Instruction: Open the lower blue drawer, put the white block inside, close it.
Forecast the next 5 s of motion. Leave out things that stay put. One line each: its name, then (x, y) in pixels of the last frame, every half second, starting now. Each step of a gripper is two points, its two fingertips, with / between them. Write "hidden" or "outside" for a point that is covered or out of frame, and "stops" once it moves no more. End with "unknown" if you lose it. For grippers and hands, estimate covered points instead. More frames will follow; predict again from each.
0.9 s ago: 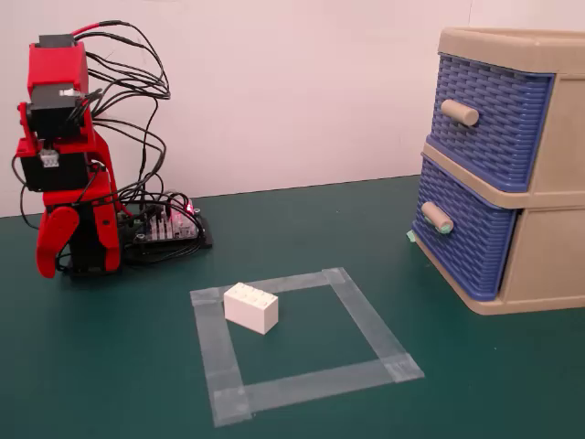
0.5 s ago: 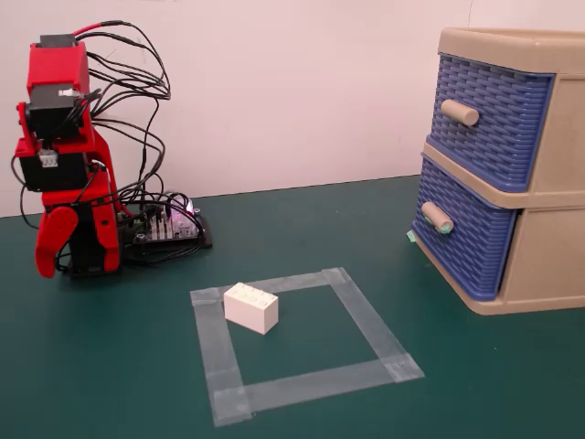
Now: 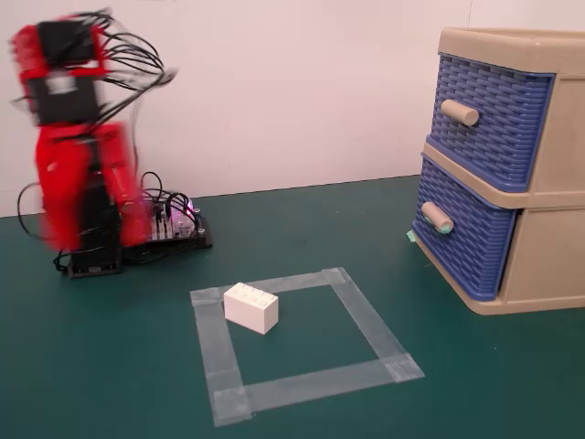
white block: (251, 308) (251, 308) (251, 308) (251, 308) (251, 308) (251, 308) (251, 308) (251, 308) (251, 308) (251, 308) (276, 219)
blue drawer with green-tipped handle: (510, 222) (510, 222) (510, 222) (513, 222) (515, 222) (497, 224) (469, 226) (440, 229) stops
red robot gripper: (66, 251)/(135, 243) (271, 257)/(303, 217) (379, 236)/(392, 185) (430, 235)/(438, 186) (441, 235)/(450, 200) (383, 235)/(401, 211) (286, 245)/(322, 223) (190, 254)/(242, 234) (238, 301)/(272, 276) (224, 337)/(269, 300) (258, 238)/(289, 201)

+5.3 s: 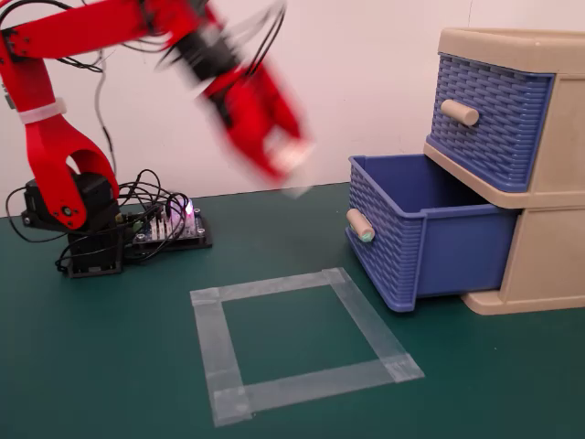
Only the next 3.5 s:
white block: (292, 166) (414, 161) hidden hidden hidden hidden hidden hidden
blue drawer with green-tipped handle: (440, 229) (440, 229) (466, 226) (493, 224) (514, 222) stops
red robot gripper: (279, 178)/(302, 142) (401, 178)/(427, 153) (403, 194)/(436, 168) (404, 210)/(445, 183) (379, 228)/(427, 201) (248, 250)/(303, 230) (118, 273)/(179, 259) (39, 286)/(104, 277)

